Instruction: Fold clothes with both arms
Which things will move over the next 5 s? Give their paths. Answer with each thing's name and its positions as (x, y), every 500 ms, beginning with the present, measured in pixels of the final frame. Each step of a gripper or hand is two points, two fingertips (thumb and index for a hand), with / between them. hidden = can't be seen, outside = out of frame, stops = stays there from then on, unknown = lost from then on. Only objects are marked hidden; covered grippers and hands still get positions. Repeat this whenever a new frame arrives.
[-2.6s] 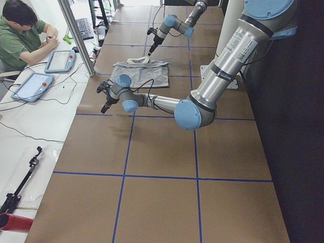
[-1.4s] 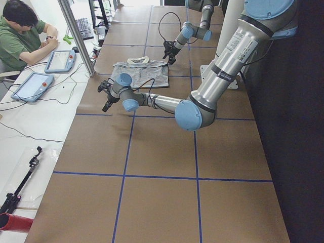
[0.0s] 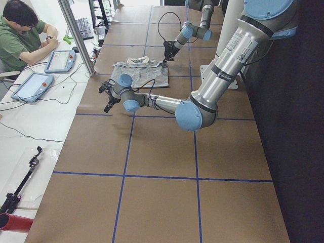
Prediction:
human hand on the left: (42, 44)/(39, 48) (42, 44)/(39, 48) (42, 44)/(39, 48) (42, 44)/(39, 48) (42, 44)/(39, 48) (36, 35)/(33, 39) (27, 20)/(23, 20) (27, 12)/(24, 8) (28, 18)/(25, 14) (29, 21)/(25, 17) (29, 22)/(26, 18)
robot's left gripper: (106, 112)/(113, 103) (108, 112)/(114, 103) (108, 112)/(115, 103) (109, 111)/(115, 102) (114, 105)/(120, 96) (133, 91)/(137, 80) (160, 83)/(160, 73) (170, 84)/(169, 78) stops
robot's right gripper: (164, 63)/(164, 63) (166, 59)/(166, 59) (169, 59)/(169, 58) (169, 59)/(167, 54) (161, 52)/(159, 46) (160, 46)/(158, 41) stops

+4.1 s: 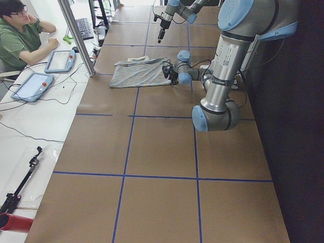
robot's right gripper: (159, 44)/(159, 40) (159, 44)/(159, 40) (159, 44)/(159, 40) (159, 44)/(159, 40) (159, 44)/(159, 41) (159, 45)/(161, 43) (163, 54)/(167, 51) (162, 60)/(167, 56) (161, 62)/(166, 58) (160, 65)/(165, 60) (159, 66)/(164, 61)

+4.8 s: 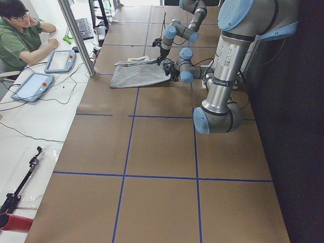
striped grey shirt: (141, 72) (141, 72) (141, 72) (141, 72) (141, 72) (143, 72) (150, 72) (157, 72) (155, 73) (153, 74) (152, 74)
robot's left gripper: (171, 80)/(171, 80) (171, 80)/(171, 79) (171, 80)/(171, 79) (171, 79)/(171, 79) (171, 79)/(171, 79) (172, 76)/(172, 75) (178, 64)/(178, 64) (182, 61)/(182, 61) (168, 62)/(168, 61) (151, 66)/(151, 66) (139, 73)/(139, 73)
robot's right gripper: (159, 66)/(164, 61) (159, 67)/(164, 62) (160, 67)/(165, 62) (161, 67)/(163, 64) (161, 65)/(162, 65) (161, 62)/(162, 62) (171, 55)/(171, 55) (176, 53)/(176, 53) (165, 53)/(166, 53) (154, 60)/(155, 59) (149, 65)/(149, 65)

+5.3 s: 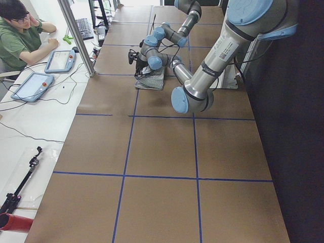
striped grey shirt: (151, 74) (150, 74) (150, 74) (149, 74) (146, 72) (142, 70) stops
robot's left gripper: (136, 76)/(136, 76) (135, 79)/(135, 76) (131, 84)/(135, 75) (130, 85)/(134, 76) (130, 85)/(134, 76) (131, 84)/(134, 75) (131, 84)/(135, 74) (134, 83)/(136, 73) (138, 78)/(139, 69) (137, 78)/(137, 70) (134, 82)/(135, 74)
robot's right gripper: (147, 66)/(148, 66) (144, 66)/(146, 64) (143, 65)/(147, 60) (154, 73)/(156, 66) (152, 74)/(154, 66) (139, 66)/(141, 58) (131, 61)/(133, 54) (124, 56)/(127, 50) (125, 51)/(128, 45) (127, 50)/(129, 44) (127, 50)/(130, 44)

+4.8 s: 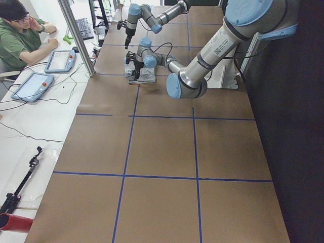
human hand on the left: (30, 24)/(29, 17) (30, 25)/(29, 18) (30, 26)/(29, 20) (30, 27)/(29, 21) (30, 28)/(29, 22) (30, 29)/(28, 24) (31, 32)/(28, 25) (32, 34)/(28, 27) (37, 39)/(34, 38) (42, 43)/(38, 49) (41, 44)/(38, 49)
human hand on the right: (49, 40)/(53, 39) (49, 40)/(53, 39) (49, 40)/(53, 39) (49, 40)/(53, 39) (49, 40)/(53, 39) (49, 40)/(53, 39) (49, 40)/(53, 39) (49, 40)/(53, 39) (50, 40)/(54, 38) (52, 39)/(56, 38) (58, 38)/(62, 38)
robot's left gripper: (135, 81)/(136, 73) (130, 86)/(130, 78) (121, 88)/(122, 81) (124, 84)/(126, 76) (128, 81)/(132, 72) (125, 93)/(134, 84) (129, 116)/(138, 106) (138, 142)/(145, 128) (154, 171)/(159, 153) (154, 176)/(158, 157) (154, 179)/(158, 160)
robot's right gripper: (127, 50)/(130, 44) (128, 50)/(130, 44) (129, 50)/(131, 44) (134, 49)/(136, 43) (141, 41)/(143, 35) (147, 18)/(146, 13) (163, 7)/(162, 3) (168, 4)/(168, 0) stops

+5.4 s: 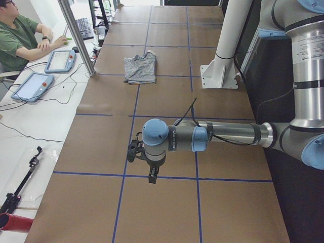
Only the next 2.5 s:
human hand on the left: (40, 44)/(37, 49) (25, 34)/(21, 38) (9, 24)/(5, 26) (5, 22)/(0, 24) stops

